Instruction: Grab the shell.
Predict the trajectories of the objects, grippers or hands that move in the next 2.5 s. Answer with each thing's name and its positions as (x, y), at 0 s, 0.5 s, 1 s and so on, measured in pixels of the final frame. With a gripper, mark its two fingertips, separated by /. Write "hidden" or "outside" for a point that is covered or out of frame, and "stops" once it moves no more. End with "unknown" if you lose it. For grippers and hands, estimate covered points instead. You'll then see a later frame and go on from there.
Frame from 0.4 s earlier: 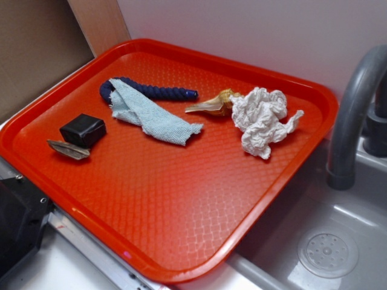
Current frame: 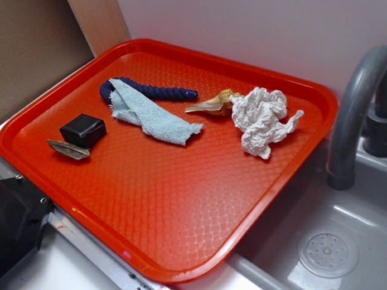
tan conch shell: (217, 103) (217, 103) (218, 103) (221, 105) (220, 108) (166, 76)
crumpled white paper: (263, 121) (263, 121) (263, 121) (268, 119) (272, 117) (223, 111)
black robot gripper: outside (119, 69)/(106, 33) (192, 110)/(182, 72) (234, 137)/(226, 98) (235, 138)/(227, 101) (190, 104)/(180, 71)

